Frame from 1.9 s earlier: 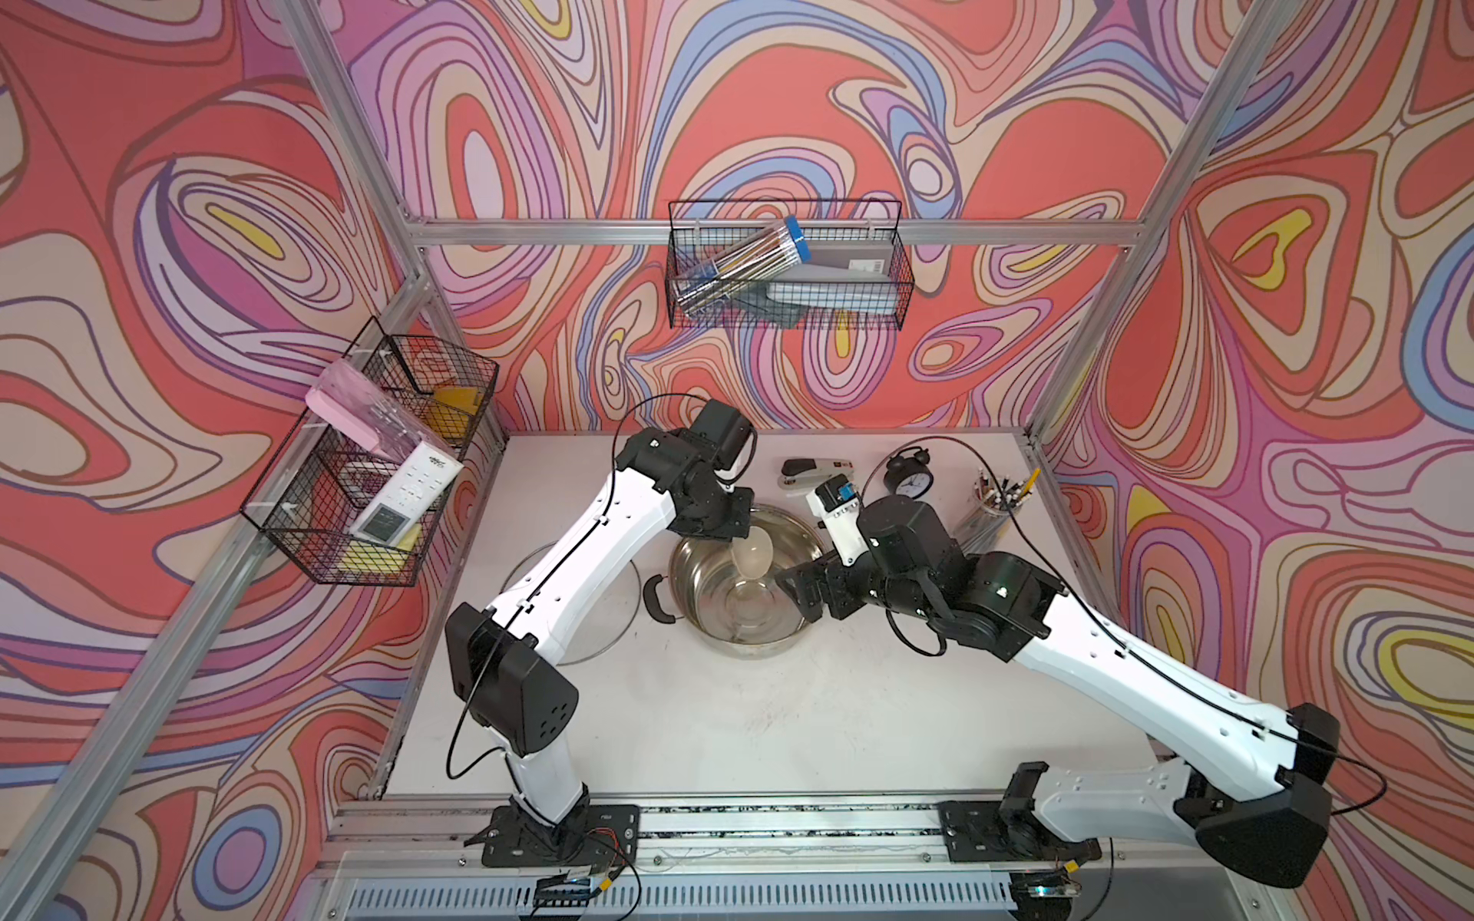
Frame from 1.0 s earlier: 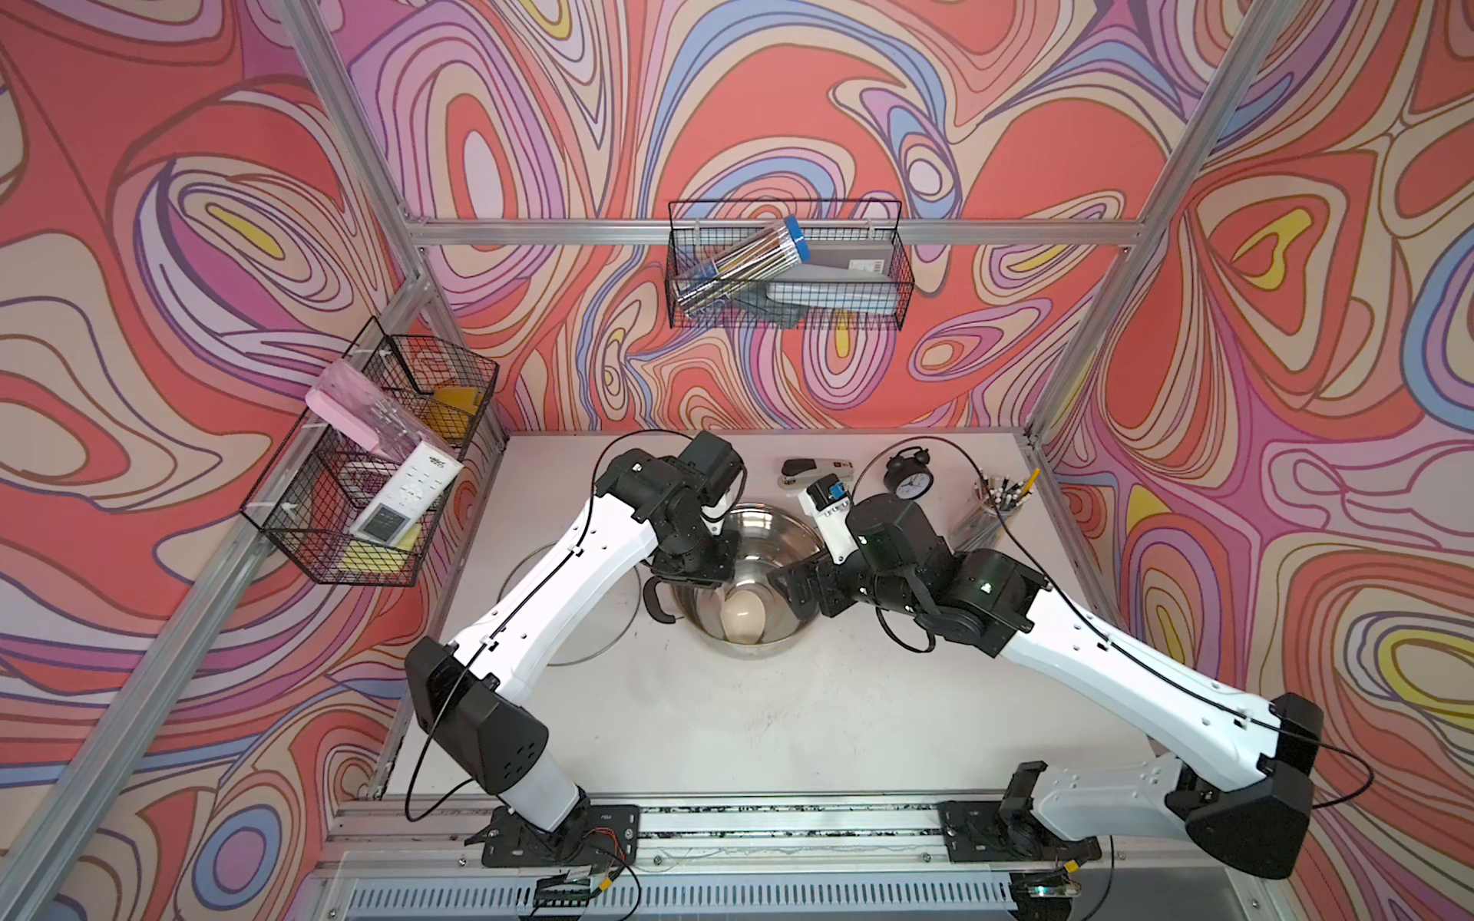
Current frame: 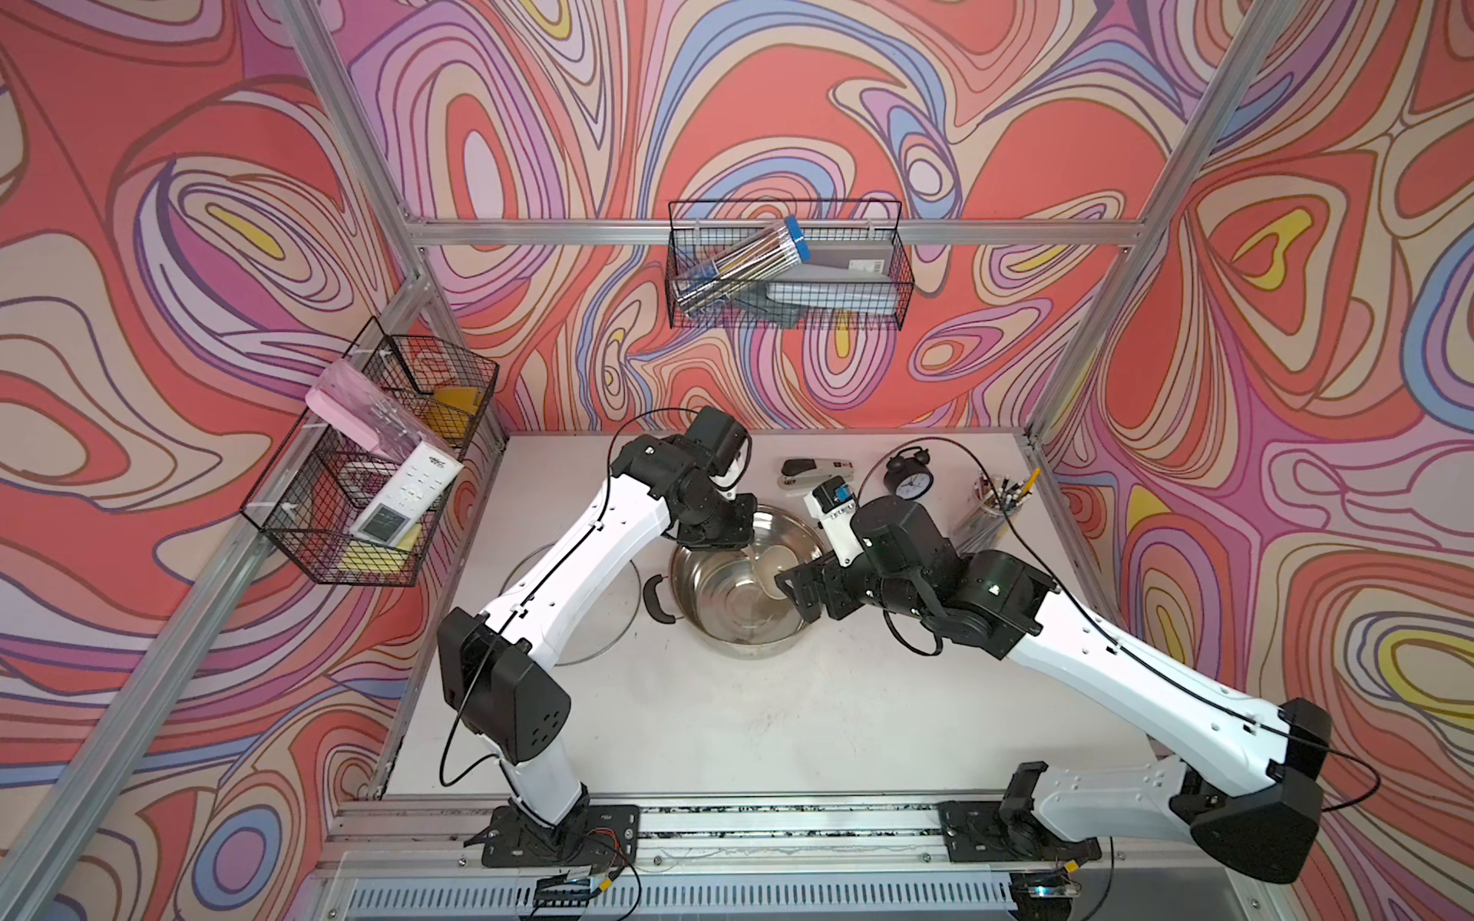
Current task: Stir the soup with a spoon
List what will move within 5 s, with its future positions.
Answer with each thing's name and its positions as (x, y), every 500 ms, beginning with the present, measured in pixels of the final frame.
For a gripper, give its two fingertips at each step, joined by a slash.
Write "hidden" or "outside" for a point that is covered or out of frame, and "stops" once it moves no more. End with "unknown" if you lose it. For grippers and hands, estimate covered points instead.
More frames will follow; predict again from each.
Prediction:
cream plastic ladle: (732, 532) (735, 587) (711, 563) (748, 536) (762, 579) (730, 580) (717, 548) (750, 543) (741, 581) (709, 568) (730, 565)
robot's left gripper: (743, 544)/(747, 544) (722, 579)/(725, 579) (701, 552)/(705, 553) (736, 527)/(739, 527) (753, 565)/(756, 566) (711, 574)/(715, 574) (706, 537)/(710, 538) (746, 536)/(749, 536) (729, 575)/(733, 576) (700, 556)/(704, 556) (735, 540)/(739, 540)

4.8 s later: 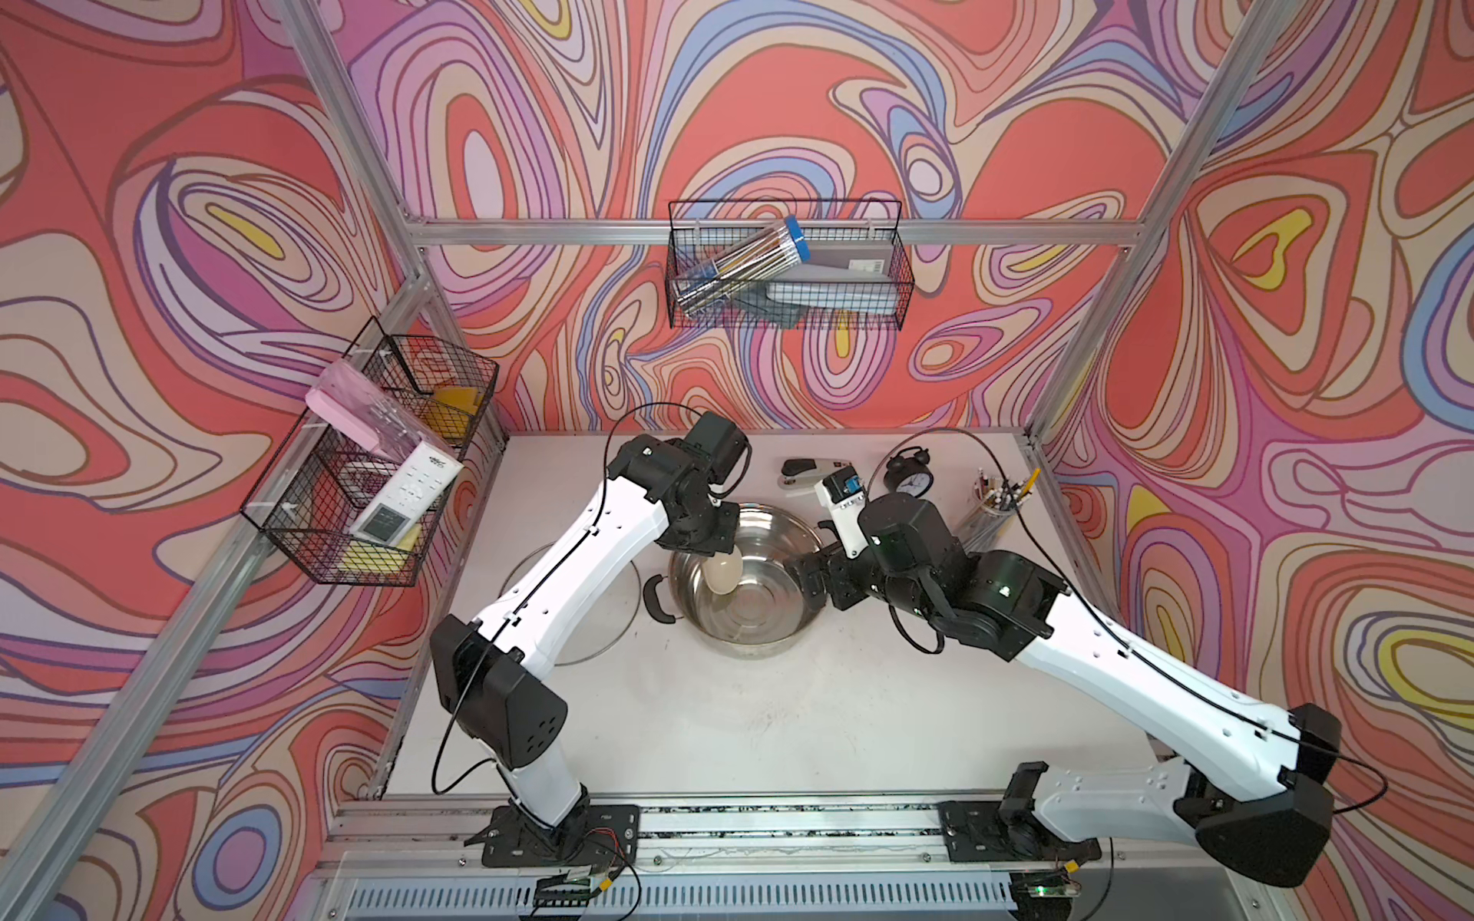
cream plastic ladle: (716, 555) (746, 577) (737, 589) (718, 574) (749, 568) (743, 586) (714, 575) (720, 556) (715, 588) (750, 568) (896, 622)
robot's left gripper: (709, 544)/(713, 544) (760, 557)/(763, 558) (724, 589)/(728, 589) (700, 559)/(703, 560) (753, 549)/(757, 549) (735, 588)/(738, 588) (693, 556)/(697, 556) (732, 536)/(735, 537) (724, 588)/(728, 588) (720, 545)/(724, 545) (866, 618)/(870, 618)
robot's right gripper: (788, 563)/(846, 534) (793, 560)/(851, 531) (786, 560)/(843, 531) (792, 560)/(851, 531) (815, 561)/(876, 533) (819, 570)/(879, 543) (812, 570)/(872, 545) (835, 564)/(897, 545) (830, 563)/(891, 544) (841, 549)/(906, 531) (951, 510)/(1025, 502)

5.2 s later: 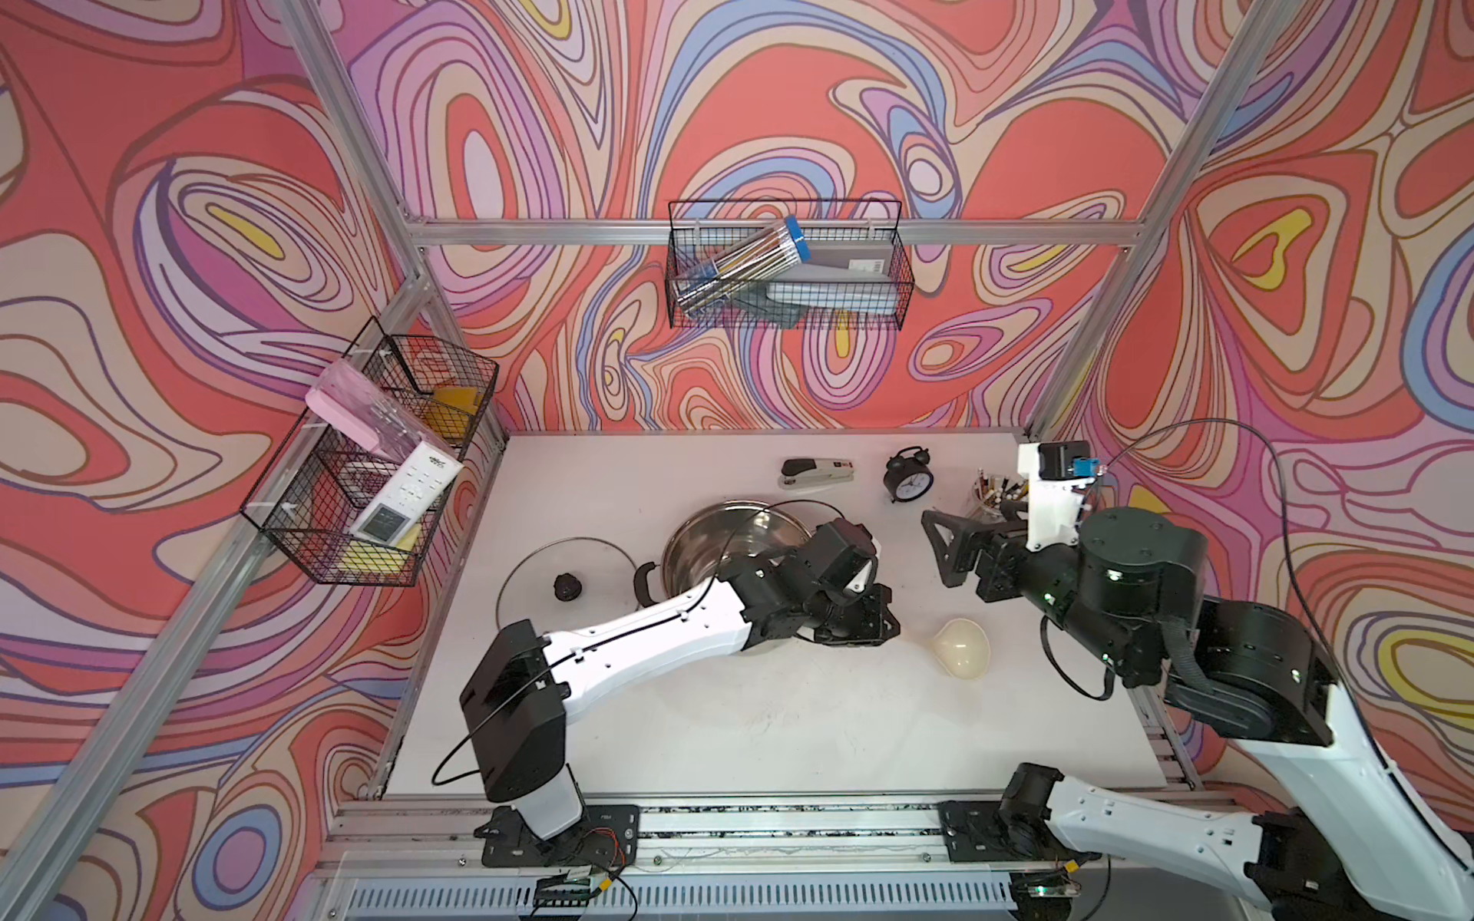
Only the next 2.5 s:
cream plastic ladle: (919, 635) (926, 668) (903, 695) stops
robot's left gripper: (895, 632)/(898, 631) (865, 670)/(900, 660) (718, 645)/(775, 632) (581, 554)/(650, 557) (539, 602)/(598, 594) (560, 568)/(615, 563)
robot's right gripper: (927, 516)/(1001, 507) (908, 532)/(978, 525) (854, 540)/(922, 529) (932, 542)/(997, 552) (931, 548)/(989, 553) (926, 537)/(981, 540)

